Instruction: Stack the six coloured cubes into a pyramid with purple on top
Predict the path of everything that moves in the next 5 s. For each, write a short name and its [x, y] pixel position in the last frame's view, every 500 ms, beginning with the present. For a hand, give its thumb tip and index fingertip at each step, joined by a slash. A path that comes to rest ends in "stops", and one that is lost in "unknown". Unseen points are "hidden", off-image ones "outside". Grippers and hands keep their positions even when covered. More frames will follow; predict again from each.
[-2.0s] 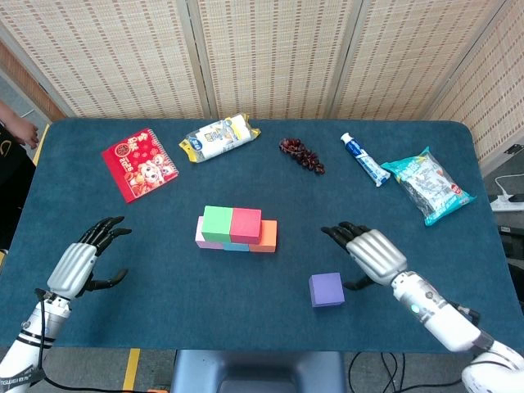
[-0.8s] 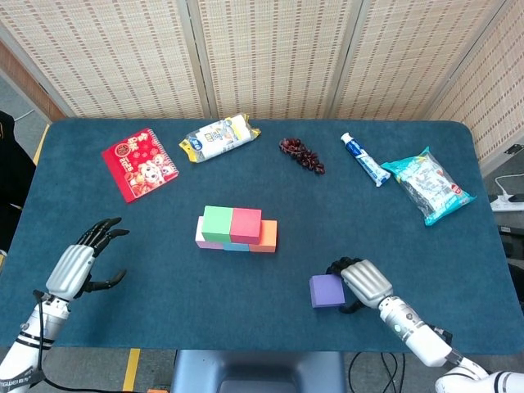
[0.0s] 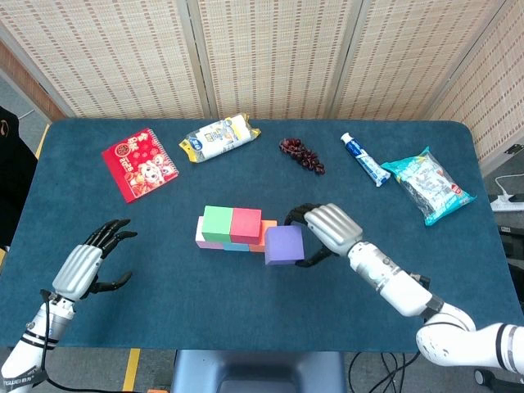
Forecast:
purple cube: [284, 245] [240, 218] [225, 212] [229, 213] stops
left robot hand: [131, 273]/[137, 234] [128, 273]/[133, 234] [124, 274]/[129, 235] [126, 274]/[131, 236] [125, 274]/[130, 236] [125, 275]/[130, 236] stops
right robot hand: [296, 263]/[286, 223] [250, 236]/[242, 196] [235, 228]/[228, 192] [240, 229]/[233, 192] [240, 229]/[235, 193] [238, 228]/[235, 194] [237, 230]/[234, 194] [236, 230]/[234, 194] [235, 231]/[233, 195] [237, 230]/[234, 195] [239, 233]/[229, 181]

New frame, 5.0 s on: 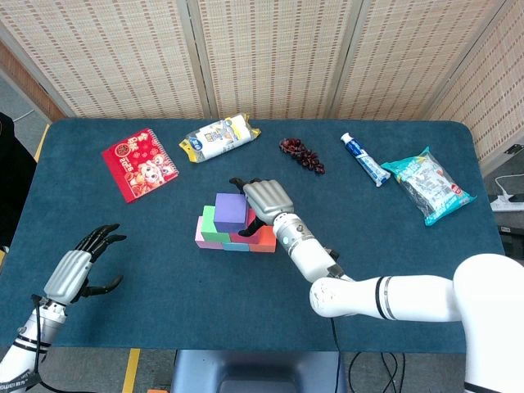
left robot hand: [122, 276]/[126, 237] [124, 275]/[130, 236] [147, 268]/[153, 233] [159, 266]/[169, 228] [162, 269]/[175, 229] [169, 267]/[183, 226] [175, 266]/[188, 225] [178, 264]/[192, 224] [182, 264]/[196, 225] [185, 265]/[200, 226] [187, 265]/[200, 225]
right robot hand: [239, 233]/[229, 181] [247, 231]/[237, 172] [306, 241]/[298, 182] [309, 267]/[293, 217] [302, 280]/[288, 232] [292, 278]/[279, 229] [287, 275]/[275, 226] [282, 274]/[269, 225] [277, 274]/[265, 226] [274, 274]/[262, 226] [271, 275]/[259, 225]

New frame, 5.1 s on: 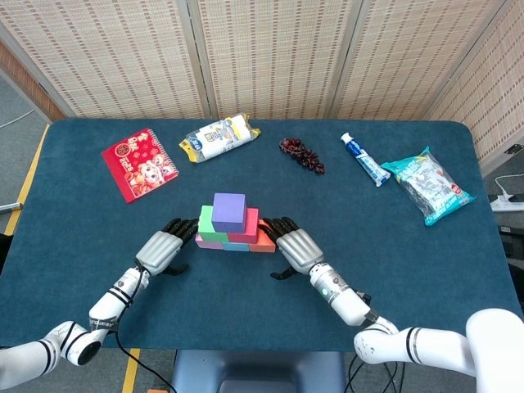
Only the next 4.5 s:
left robot hand: [187, 265]/[201, 225] [186, 266]/[199, 226] [167, 265]/[179, 225] [161, 263]/[171, 226] [174, 263]/[186, 231] [183, 264]/[196, 233] [187, 265]/[198, 233] [188, 265]/[199, 233] [187, 269]/[197, 233] [165, 268]/[175, 225]
right robot hand: [271, 275]/[259, 225] [276, 274]/[263, 227] [299, 278]/[287, 230] [309, 281]/[297, 234] [301, 280]/[289, 234] [294, 281]/[283, 235] [289, 281]/[279, 235] [287, 282]/[278, 235] [292, 282]/[279, 236] [329, 273]/[320, 223]

